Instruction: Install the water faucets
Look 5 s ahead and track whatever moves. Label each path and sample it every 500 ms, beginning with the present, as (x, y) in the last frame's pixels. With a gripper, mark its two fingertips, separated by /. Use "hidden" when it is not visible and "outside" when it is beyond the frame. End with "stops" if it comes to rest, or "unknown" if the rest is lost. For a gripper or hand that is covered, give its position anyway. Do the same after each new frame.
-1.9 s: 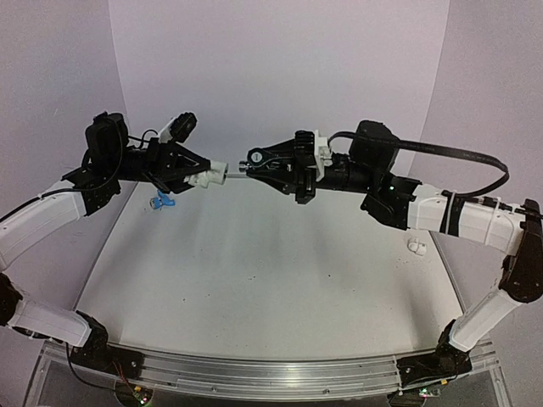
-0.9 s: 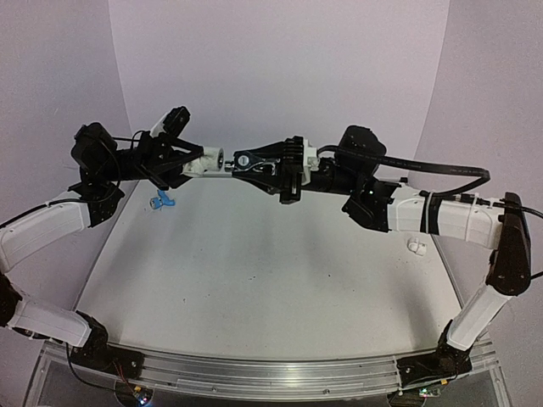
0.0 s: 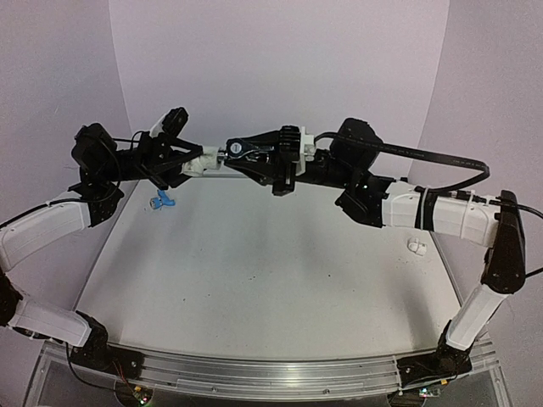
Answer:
chrome lever faucet: (241, 153) (240, 151) (239, 149) (238, 148) (237, 145) (234, 137) (233, 130) (230, 129) (226, 129) (221, 134) (255, 208)
white elbow pipe fitting: (201, 161) (199, 159) (197, 158) (195, 157) (193, 154) (194, 151) (195, 147) (194, 148) (193, 150) (194, 156) (194, 192)
left gripper: (203, 153)/(203, 147) (200, 152)/(200, 145) (197, 150)/(197, 143) (195, 150)/(195, 143) (193, 148)/(193, 141) (193, 148)/(192, 141) (193, 145)/(192, 138) (193, 149)/(189, 139) (192, 153)/(188, 141) (196, 163)/(188, 150) (198, 189)/(197, 184)
right gripper: (224, 163)/(227, 142) (222, 161)/(226, 141) (220, 159)/(224, 139) (217, 159)/(222, 140) (215, 156)/(220, 138) (214, 146)/(217, 132) (214, 136)/(217, 125) (210, 132)/(214, 123) (207, 131)/(211, 123) (204, 138)/(209, 133) (246, 217)/(250, 212)

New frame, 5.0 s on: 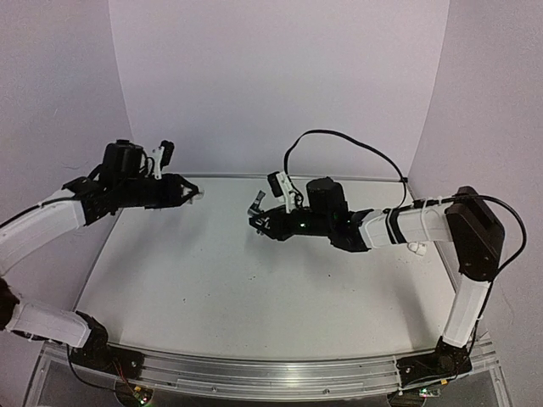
chrome lever faucet: (258, 214) (281, 243) (320, 288) (324, 295) (323, 296) (323, 297) (325, 297) (323, 283) (304, 276) (286, 287) (285, 289)
white elbow pipe fitting: (193, 194) (193, 268) (193, 267) (195, 263) (194, 262) (192, 262) (194, 265) (195, 277) stops
left gripper: (199, 191)/(198, 187) (200, 269)/(188, 263) (202, 267)/(188, 262) (203, 262)/(190, 259) (202, 261)/(189, 258) (201, 261)/(188, 258) (202, 264)/(189, 261) (204, 278)/(188, 274) (214, 237)/(206, 238) (231, 210)/(229, 206) (240, 217)/(239, 212)
right gripper: (249, 222)/(253, 217) (277, 253)/(287, 251) (317, 299)/(327, 293) (311, 306)/(330, 298) (310, 305)/(328, 297) (313, 305)/(327, 297) (316, 303)/(327, 295) (314, 286)/(324, 279) (290, 220)/(298, 218) (281, 253)/(293, 251) (281, 288)/(290, 285)

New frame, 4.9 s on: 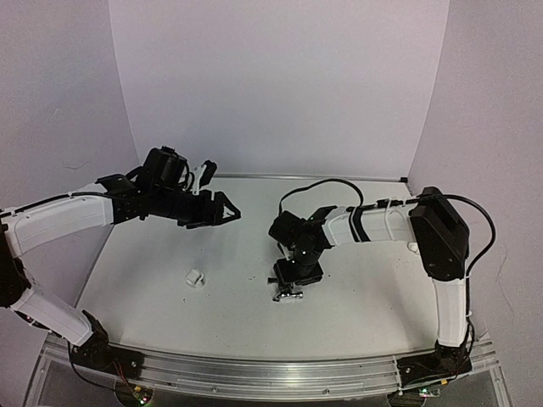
chrome lever faucet: (287, 291) (282, 284) (276, 213) (258, 171) (246, 144) (241, 146) (237, 148) (225, 164) (233, 185) (238, 188) (243, 190)
left gripper: (240, 217)/(238, 213) (241, 215)/(239, 211) (234, 196)/(232, 191) (244, 189)/(238, 178) (250, 180)/(241, 166) (247, 173)/(238, 163) (243, 171)/(236, 165) (224, 187)/(219, 180) (230, 205)/(225, 198) (234, 207)/(229, 200) (238, 208)/(233, 201)
right gripper: (282, 289)/(291, 287) (278, 284)/(288, 282) (271, 209)/(274, 204) (259, 173)/(260, 164) (250, 150)/(250, 136) (245, 152)/(243, 139) (246, 156)/(244, 142) (279, 189)/(270, 175) (253, 201)/(242, 193) (247, 203)/(239, 196) (243, 205)/(239, 197)

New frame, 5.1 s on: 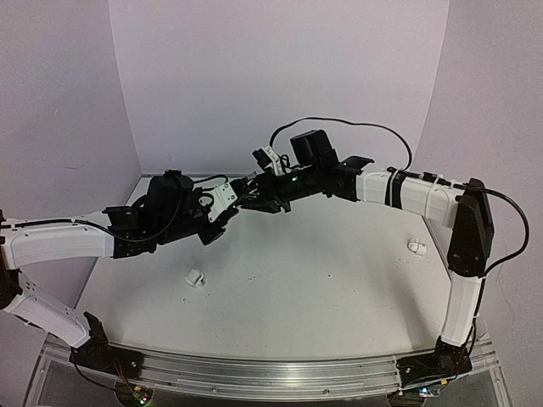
chrome lever faucet: (244, 190) (291, 203) (320, 186) (323, 189) (326, 192) (309, 182) (282, 166) (258, 148) (249, 145) (240, 143) (237, 139)
white elbow pipe fitting: (195, 278) (195, 278) (195, 278) (195, 278) (195, 278) (198, 244) (202, 193) (204, 157) (200, 156) (198, 155) (196, 153)
left gripper: (238, 209)/(234, 201) (232, 199)/(204, 177) (200, 233)/(195, 229) (202, 255)/(192, 251) (203, 273)/(188, 269) (203, 244)/(192, 239) (205, 192)/(199, 186) (204, 154)/(203, 148) (200, 154)/(199, 147) (197, 153)/(196, 147) (194, 154)/(193, 148)
right gripper: (242, 205)/(238, 198) (283, 213)/(286, 208) (311, 195)/(315, 190) (314, 198)/(317, 193) (317, 201)/(321, 196) (300, 193)/(303, 187) (272, 180)/(276, 171) (246, 165)/(251, 155) (237, 162)/(241, 153) (227, 160)/(232, 152) (225, 156)/(229, 148)

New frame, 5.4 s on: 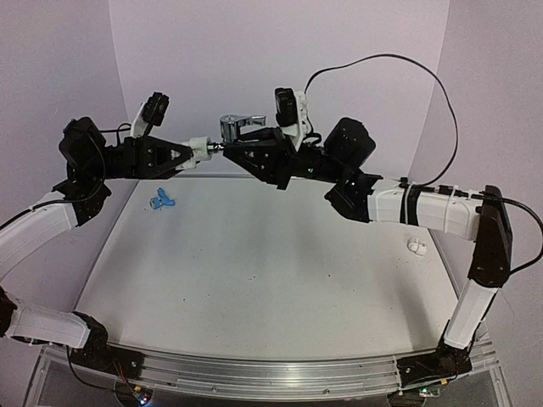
chrome lever faucet: (234, 136) (231, 132) (228, 127) (225, 129) (222, 133) (219, 141) (216, 149) (214, 165) (213, 179) (214, 187) (207, 209)
white elbow pipe fitting: (194, 152) (194, 151) (193, 150) (192, 151) (191, 155) (191, 161) (190, 169) (191, 180) (191, 190) (192, 198) (193, 196)
left gripper: (193, 154)/(191, 148) (193, 155)/(189, 147) (193, 155)/(186, 145) (194, 159)/(186, 147) (196, 164)/(186, 151) (196, 171)/(186, 156) (195, 179)/(186, 162) (193, 190)/(186, 173) (190, 200)/(186, 181) (188, 208)/(188, 189) (190, 206)/(187, 189)
right gripper: (223, 153)/(227, 145) (221, 147)/(224, 140) (219, 141)/(222, 135) (217, 143)/(219, 137) (216, 148)/(216, 140) (214, 155)/(213, 146) (212, 163)/(211, 153) (210, 177)/(210, 167) (208, 189)/(208, 178) (209, 196)/(209, 184) (227, 207)/(226, 187)

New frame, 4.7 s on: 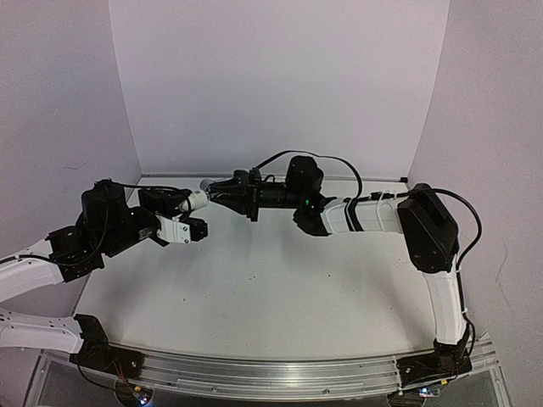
chrome lever faucet: (214, 190) (204, 219) (199, 232) (199, 232) (199, 232) (200, 232) (203, 232) (220, 229) (252, 216) (258, 212) (259, 209)
white elbow pipe fitting: (193, 201) (193, 193) (199, 181) (194, 221) (190, 264) (188, 278) stops
left gripper: (187, 211)/(188, 192) (191, 203)/(186, 188) (204, 189)/(193, 178) (202, 213)/(184, 208) (201, 238)/(175, 240) (195, 218)/(181, 231) (204, 232)/(196, 240) (215, 230)/(212, 235) (247, 216)/(244, 221) (252, 212)/(249, 217) (252, 210)/(249, 215)
right gripper: (210, 198)/(209, 187) (236, 211)/(235, 187) (276, 219)/(260, 207) (277, 228)/(276, 221) (279, 237)/(293, 235) (282, 239)/(302, 239) (283, 235)/(303, 236) (273, 235)/(293, 233) (255, 223)/(267, 214) (253, 222)/(263, 214) (253, 222)/(261, 215)

